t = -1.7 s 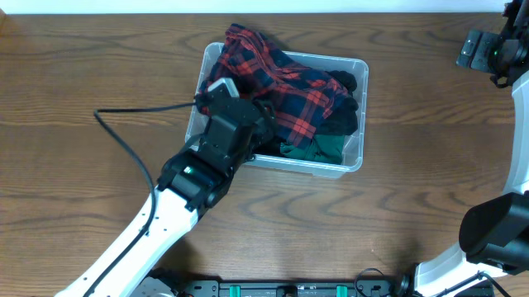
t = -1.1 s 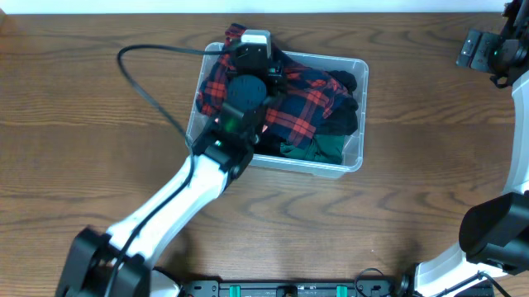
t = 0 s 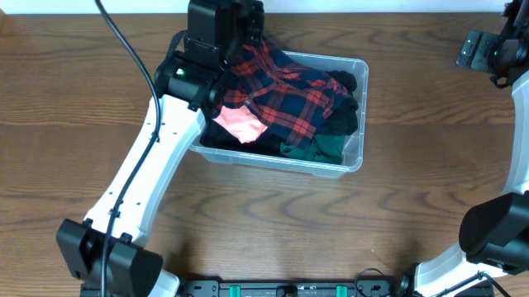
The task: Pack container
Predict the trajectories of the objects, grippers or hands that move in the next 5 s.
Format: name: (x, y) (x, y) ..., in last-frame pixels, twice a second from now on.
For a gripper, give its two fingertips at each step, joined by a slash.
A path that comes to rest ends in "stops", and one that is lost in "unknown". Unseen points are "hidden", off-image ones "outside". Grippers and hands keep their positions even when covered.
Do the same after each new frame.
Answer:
robot's left gripper: outside (258, 20)/(259, 21) (242, 65)/(243, 65) (236, 86)/(237, 86) (236, 92)/(237, 92) (234, 27)/(234, 27) (258, 85)/(258, 85) (263, 63)/(263, 63) (299, 105)/(300, 105) (272, 54)/(277, 54) (69, 52)/(113, 31)

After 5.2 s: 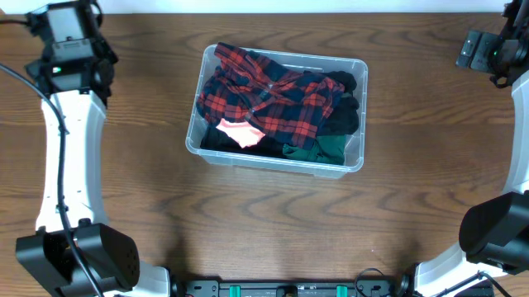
robot's left gripper: (41, 73)/(84, 49) (32, 78)/(74, 53) (32, 78)/(74, 53) (32, 78)/(74, 53) (32, 78)/(74, 53) (32, 78)/(74, 53) (32, 78)/(74, 53) (32, 78)/(74, 53) (32, 78)/(74, 53) (39, 91)/(82, 68) (83, 160)/(127, 136)
robot's right gripper: (471, 50)/(518, 63) (471, 50)/(518, 63) (469, 50)/(516, 63) (450, 2)/(509, 10) (398, 119)/(451, 115) (384, 156)/(432, 151) (378, 168)/(424, 162) stops

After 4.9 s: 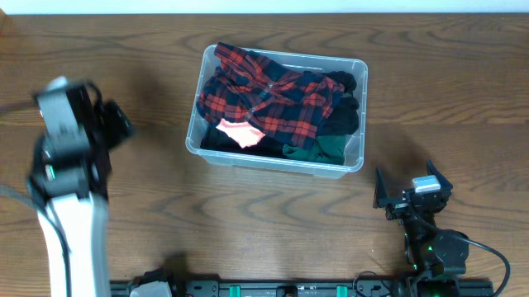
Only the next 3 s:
robot's left gripper: (69, 143)/(114, 118) (113, 173)/(152, 154) (127, 165)/(168, 154) (135, 173)/(175, 163) (135, 170)/(179, 165) stops

